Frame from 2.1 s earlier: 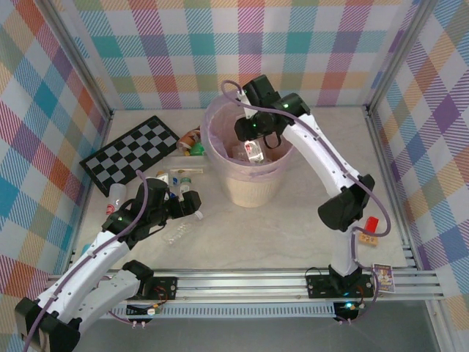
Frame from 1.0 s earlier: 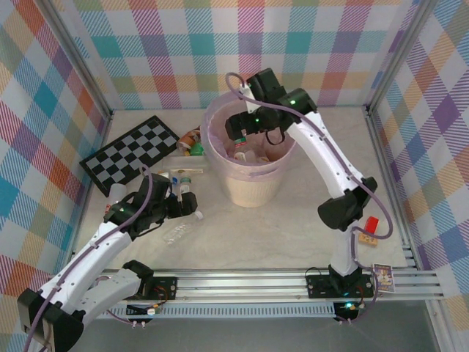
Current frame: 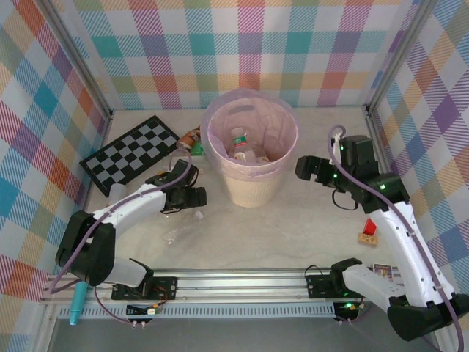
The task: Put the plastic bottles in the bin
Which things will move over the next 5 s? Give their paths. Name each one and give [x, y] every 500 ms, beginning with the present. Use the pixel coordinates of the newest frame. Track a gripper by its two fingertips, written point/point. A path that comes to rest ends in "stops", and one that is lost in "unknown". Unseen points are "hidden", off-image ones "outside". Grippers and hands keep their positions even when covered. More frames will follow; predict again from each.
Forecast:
clear bottle with green neck band: hidden hidden [178, 169] [172, 120] [223, 128] [265, 139] [269, 155] stops
robot's left gripper: [177, 203]/[200, 199] [184, 204]/[200, 201] [179, 180]/[194, 177] [170, 143]/[187, 141] [239, 133]/[254, 136] [250, 154]/[266, 158] [242, 143]/[268, 151] [189, 143]/[218, 151] [165, 220]/[193, 224] [171, 233]/[198, 233] [179, 231]/[194, 230]
robot's right gripper: [300, 166]/[326, 171] [300, 169]/[325, 176] [303, 167]/[327, 175] [300, 160]/[323, 170] [317, 161]/[339, 176] [316, 166]/[337, 181] stops

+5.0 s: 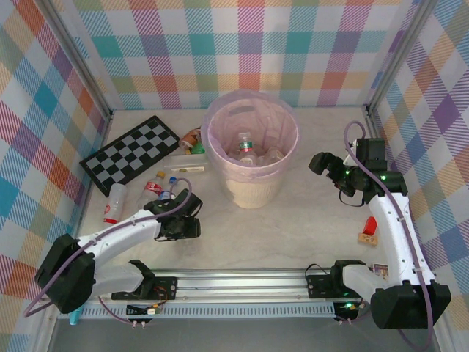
clear unlabelled bottle with white cap: [185, 227] [176, 203] [185, 129] [220, 137] [255, 145] stops
white bottle with red cap: [113, 211] [113, 211] [113, 211] [113, 211] [113, 211] [113, 211] [113, 211] [113, 211] [114, 210] [117, 203] [121, 191]
robot's left gripper: [179, 231]/[194, 230] [167, 198]/[183, 197] [181, 132]/[195, 133] [237, 116]/[249, 119] [248, 137]/[268, 144] [242, 130]/[266, 139] [118, 142]/[148, 136] [92, 201]/[118, 185] [100, 210]/[125, 196] [108, 209]/[126, 200] [114, 201]/[129, 193]
robot's right gripper: [313, 165]/[334, 180] [305, 163]/[323, 175] [297, 152]/[310, 163] [292, 149]/[304, 161] [290, 148]/[302, 160] [289, 148]/[301, 160] [289, 147]/[302, 158] [289, 143]/[302, 154] stops

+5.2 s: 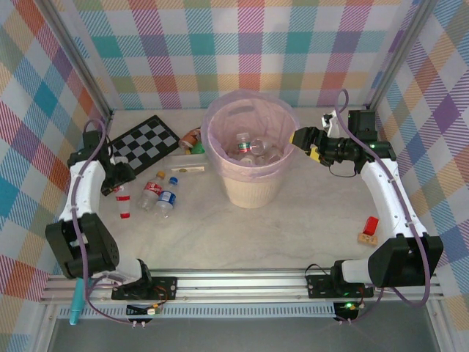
white bottle with red cap: [122, 186] [135, 153] [184, 127] [235, 111] [251, 135] [256, 142] stops
robot's left gripper: [113, 187]/[129, 179] [125, 156]/[140, 150] [176, 120]/[189, 117] [228, 110]/[241, 109] [242, 140]/[255, 143] [246, 147]/[268, 152] [242, 119]/[268, 128] [145, 138]/[172, 134] [141, 193]/[161, 183] [141, 199]/[161, 188] [144, 200]/[159, 192]

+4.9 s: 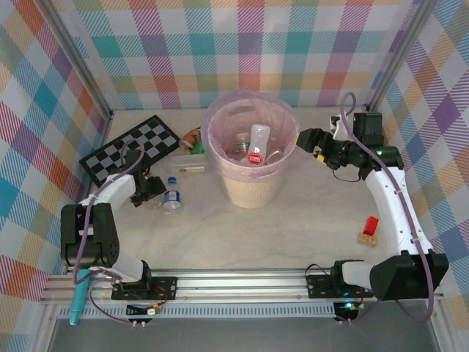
red-label bottle with yellow cap: [152, 191] [150, 190] [133, 142] [191, 115] [244, 122] [243, 137] [240, 147] [234, 149] stops
robot's left gripper: [144, 199]/[159, 191] [143, 198]/[156, 192] [129, 156]/[143, 148] [184, 128]/[198, 127] [236, 130]/[250, 132] [236, 143]/[250, 145] [232, 145]/[255, 149] [229, 134]/[257, 140] [187, 123]/[219, 127] [152, 192]/[179, 185] [160, 209]/[182, 202]
robot's right gripper: [296, 142]/[313, 154] [296, 142]/[313, 154] [296, 142]/[312, 153] [292, 144]/[307, 155] [287, 146]/[302, 157] stops

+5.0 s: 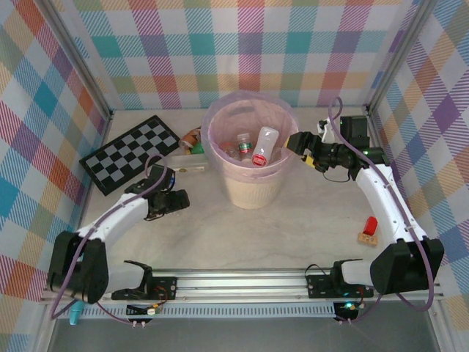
blue-label bottle with blue cap: [172, 197] [172, 197] [172, 197] [173, 170] [188, 123] [233, 123] [253, 125] [256, 128] [259, 126] stops
robot's left gripper: [160, 209]/[182, 202] [163, 210]/[181, 205] [163, 210]/[178, 206] [165, 180]/[180, 176] [184, 135]/[202, 135] [230, 132]/[247, 136] [238, 140]/[254, 145] [231, 138]/[257, 146] [233, 122]/[260, 131] [195, 113]/[224, 117] [162, 148]/[186, 137]

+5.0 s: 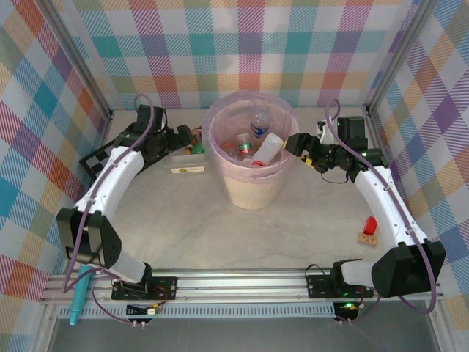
square clear bottle with cream label: [188, 164] [188, 164] [188, 166] [188, 169] [188, 173] [189, 176] [186, 176] [181, 176] [177, 175] [174, 142] [201, 117]
robot's left gripper: [162, 148]/[186, 137] [172, 157]/[191, 144] [170, 154]/[192, 152] [173, 166]/[193, 167] [155, 154]/[182, 152] [175, 165]/[195, 177] [182, 174]/[199, 186] [183, 179]/[193, 184] [175, 172]/[186, 175] [164, 138]/[177, 138] [208, 111]/[220, 113]

